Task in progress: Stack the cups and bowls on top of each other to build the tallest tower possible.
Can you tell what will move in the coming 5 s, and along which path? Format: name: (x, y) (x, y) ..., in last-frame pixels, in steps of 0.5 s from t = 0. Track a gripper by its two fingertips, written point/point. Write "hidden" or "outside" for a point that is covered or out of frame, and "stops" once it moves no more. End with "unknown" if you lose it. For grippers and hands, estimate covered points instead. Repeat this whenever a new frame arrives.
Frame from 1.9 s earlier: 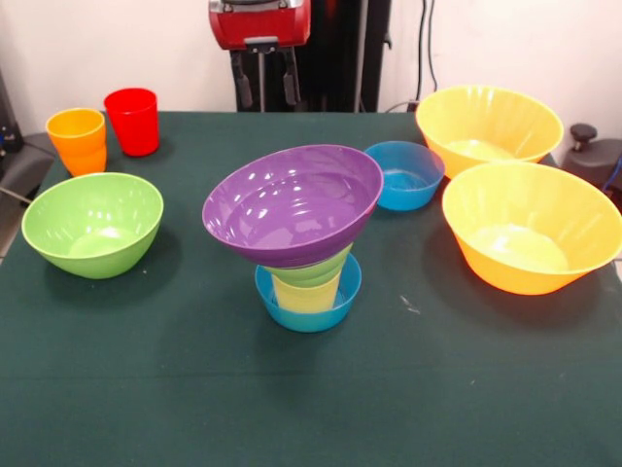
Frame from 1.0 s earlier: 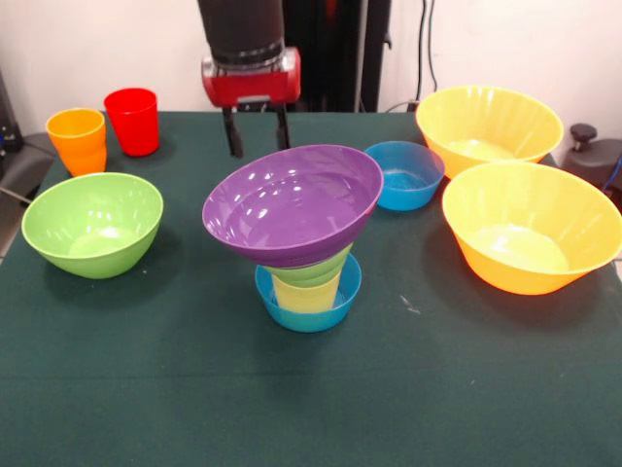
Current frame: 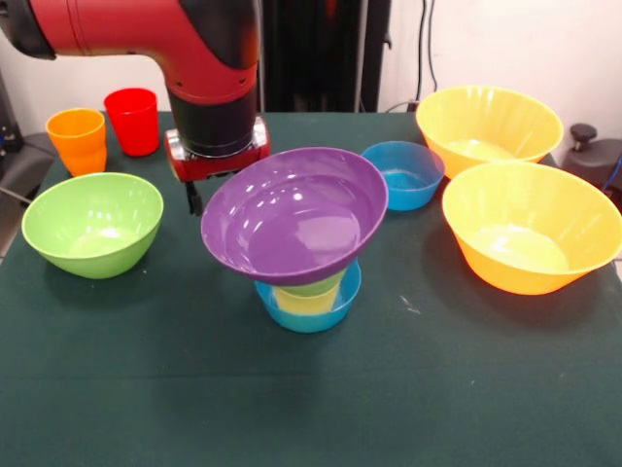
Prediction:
purple shallow bowl: (294, 216) (294, 227) (265, 339) hidden hidden hidden hidden hidden hidden hidden hidden
small green bowl: (302, 256) (301, 264) hidden (265, 399) (261, 400) (259, 400) (259, 400) (259, 400) (259, 400) (259, 400) (253, 399)
pale yellow cup: (306, 282) (306, 288) hidden (297, 342) (304, 344) stops
translucent blue bowl: (308, 287) (308, 289) (304, 287) (303, 310) (310, 312) stops
gripper: (242, 205)/(209, 212) (240, 211)/(205, 219) (255, 223)/(220, 231) (286, 221)/(252, 232) (330, 207)/(298, 220) (406, 214)/(373, 229) (476, 245)/(442, 262) (465, 288)/(428, 303) (429, 350)/(386, 362) (398, 422)/(353, 429) (378, 436)/(336, 440)

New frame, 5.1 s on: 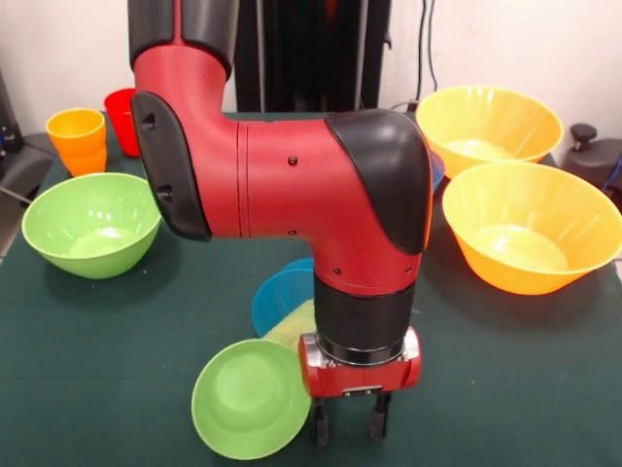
small green bowl: (252, 399) (214, 405) (192, 401) (194, 401) (200, 402) (206, 404) (215, 405) stops
pale yellow cup: (301, 343) (306, 348) (328, 347) hidden hidden hidden (338, 331) (329, 300) (309, 285) (299, 275) (293, 269)
translucent blue bowl: (309, 311) (315, 313) (328, 315) (333, 316) (333, 316) (330, 314) (325, 304) (314, 294) (301, 294) (295, 293) (288, 291)
gripper: (374, 437)/(333, 441) (367, 436)/(325, 440) (365, 443)/(323, 445) (364, 452)/(321, 453) (362, 455)/(319, 455) (346, 428)/(303, 428) (340, 325)/(300, 323) (330, 298)/(292, 297) (309, 310)/(273, 309) (301, 301)/(266, 301) (298, 264)/(264, 263)

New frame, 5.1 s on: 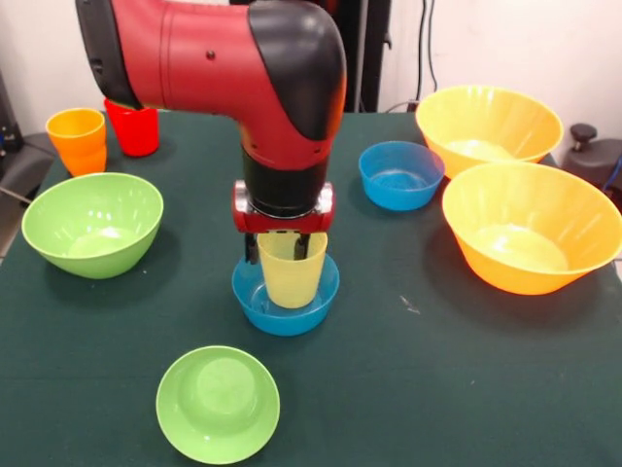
small green bowl: (218, 405) (218, 405) (218, 405) (218, 405) (218, 405) (218, 405) (214, 414) (208, 434) (223, 430) (258, 404) (257, 390)
pale yellow cup: (292, 268) (296, 268) (307, 270) (305, 272) (292, 274) (290, 274) (290, 274) (290, 274) hidden (290, 274) (290, 274)
gripper: (296, 262)/(261, 262) (303, 264)/(267, 264) (337, 274)/(299, 276) (348, 272)/(308, 274) (347, 287)/(304, 288) (332, 292)/(287, 292) (291, 318)/(246, 317) (292, 405)/(243, 403) (325, 436)/(280, 436) (337, 401)/(296, 401) (307, 385)/(267, 384)

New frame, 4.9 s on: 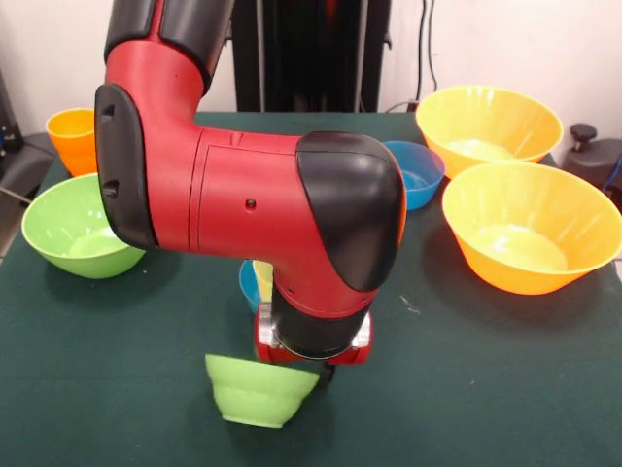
small green bowl: (261, 388) (242, 399) (244, 412) (249, 418) (249, 418) (249, 418) (248, 419) (246, 418) (249, 392) (259, 330) (255, 252)
gripper: (320, 383)/(281, 382) (295, 388)/(255, 387) (295, 405)/(254, 404) (319, 399)/(276, 400) (329, 397)/(286, 398) (336, 409)/(293, 411) (334, 424)/(301, 425) (309, 424)/(305, 424) (304, 402)/(304, 402) (321, 331)/(321, 331) (315, 246)/(315, 246)

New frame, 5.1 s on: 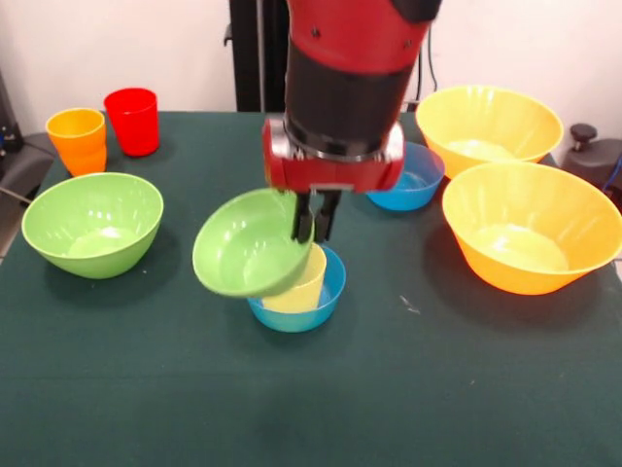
small green bowl: (254, 243) (244, 188) (242, 180) (246, 181) (265, 183) (295, 187) (308, 202) (305, 222) (297, 233) (280, 227) (265, 223)
gripper: (314, 240)/(314, 240) (301, 186)/(301, 186) (295, 176)/(295, 176) (298, 177)/(298, 177) (319, 179)/(319, 179) (349, 181)/(349, 181) (361, 196)/(361, 196) (358, 218)/(358, 218) (352, 229)/(352, 229) (331, 223)/(331, 223) (314, 219)/(314, 219)

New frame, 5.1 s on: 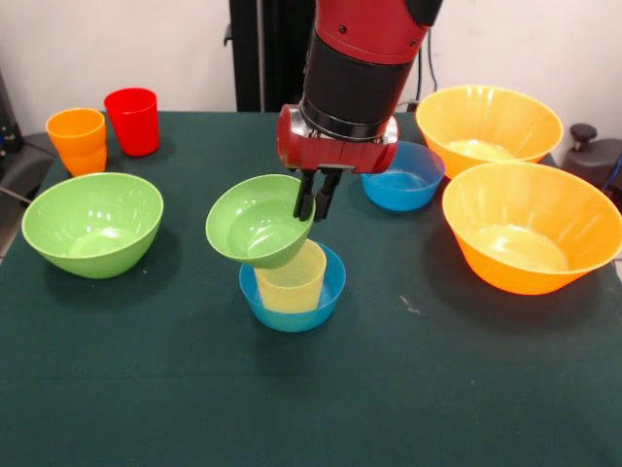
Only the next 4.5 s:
small green bowl: (260, 222) (260, 227) (259, 238) (259, 237) (259, 236) (262, 233) (267, 229) (269, 230) (269, 237) (281, 236)
pale yellow cup: (290, 274) (290, 274) (290, 274) (290, 274) (290, 274) (292, 274) (298, 274) (301, 274) (302, 274) (309, 275)
gripper: (313, 219)/(313, 219) (314, 223)/(314, 223) (314, 234)/(314, 234) (312, 233)/(312, 233) (312, 233)/(312, 233) (315, 228)/(315, 228) (318, 222)/(318, 222) (321, 231)/(321, 231) (320, 235)/(320, 235) (332, 234)/(332, 234)

